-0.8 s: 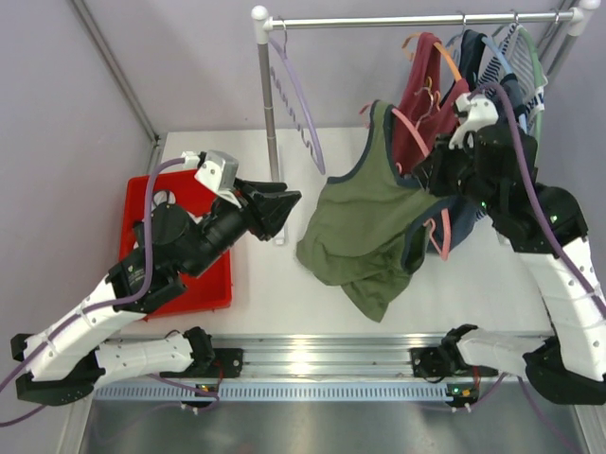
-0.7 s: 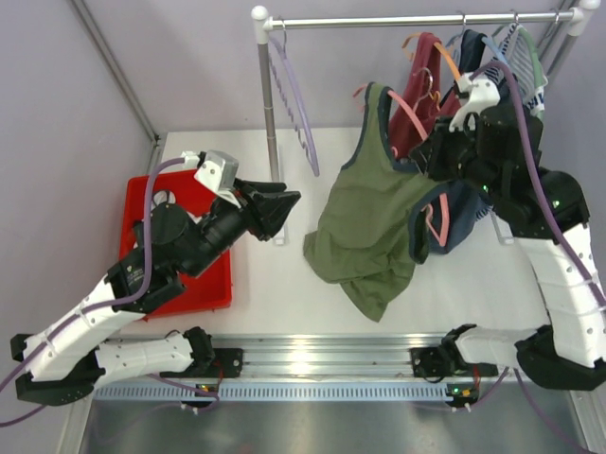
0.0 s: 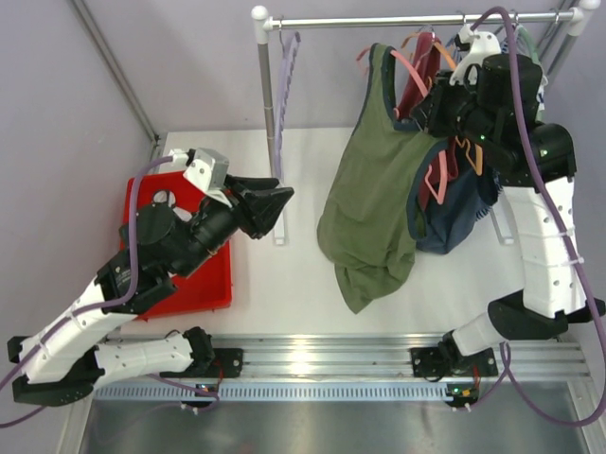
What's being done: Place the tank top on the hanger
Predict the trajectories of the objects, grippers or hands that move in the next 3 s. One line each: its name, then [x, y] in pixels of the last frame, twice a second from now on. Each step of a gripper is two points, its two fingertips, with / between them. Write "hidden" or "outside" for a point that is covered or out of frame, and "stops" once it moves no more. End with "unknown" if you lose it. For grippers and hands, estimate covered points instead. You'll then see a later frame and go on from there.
green tank top: [378, 180] [383, 165] stops
pink hanger: [420, 112] [428, 92] [421, 88] [417, 94] stops
purple hanger: [286, 100] [284, 92] [281, 89] [280, 88] [282, 89] stops
robot's left gripper: [278, 180]/[291, 188] [266, 179]/[280, 188] [269, 182]/[283, 190] [269, 183]/[284, 192] [269, 183]/[284, 192] [270, 192]/[285, 200] [275, 236]/[289, 241]
robot's right gripper: [415, 110]/[419, 110] [420, 84]/[424, 84] [414, 84]/[417, 84] [410, 90]/[413, 90] [407, 83]/[438, 84] [421, 155]/[460, 150] [407, 249]/[438, 248]

